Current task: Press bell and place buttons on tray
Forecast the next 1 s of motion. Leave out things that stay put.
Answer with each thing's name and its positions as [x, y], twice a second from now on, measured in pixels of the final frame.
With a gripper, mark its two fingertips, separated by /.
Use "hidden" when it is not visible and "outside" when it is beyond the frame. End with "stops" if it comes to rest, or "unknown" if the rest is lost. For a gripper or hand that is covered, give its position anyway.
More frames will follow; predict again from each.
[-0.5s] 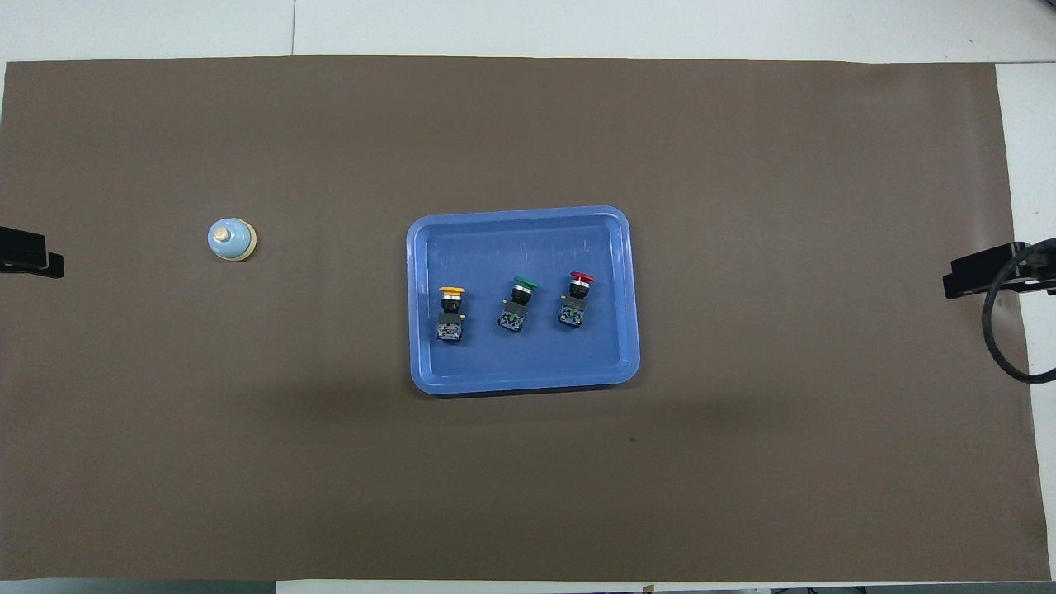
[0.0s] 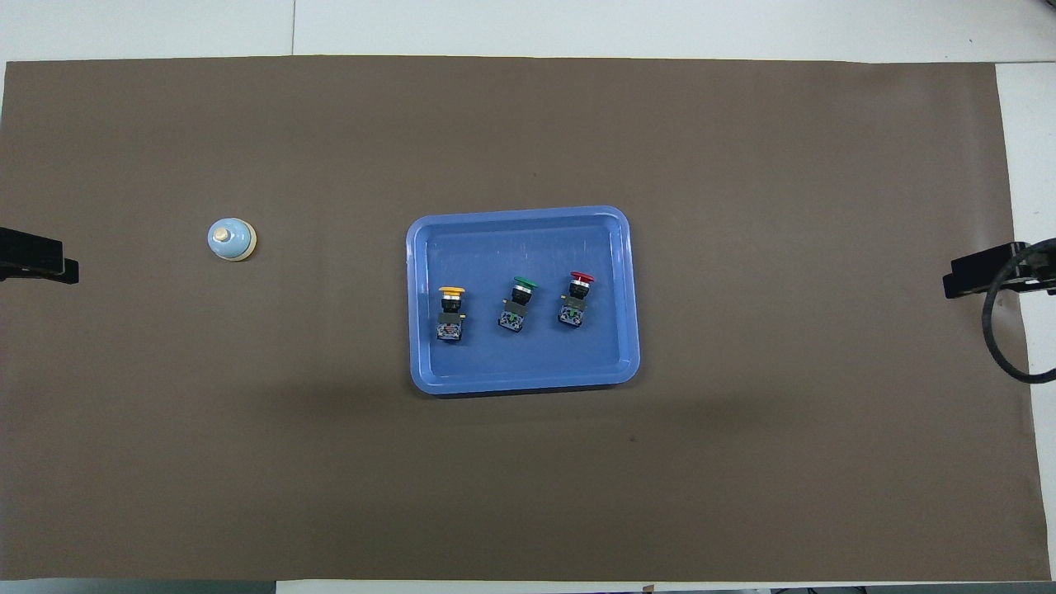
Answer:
robot's left gripper: [52, 270]/outside [68, 285]/outside [83, 287]/outside

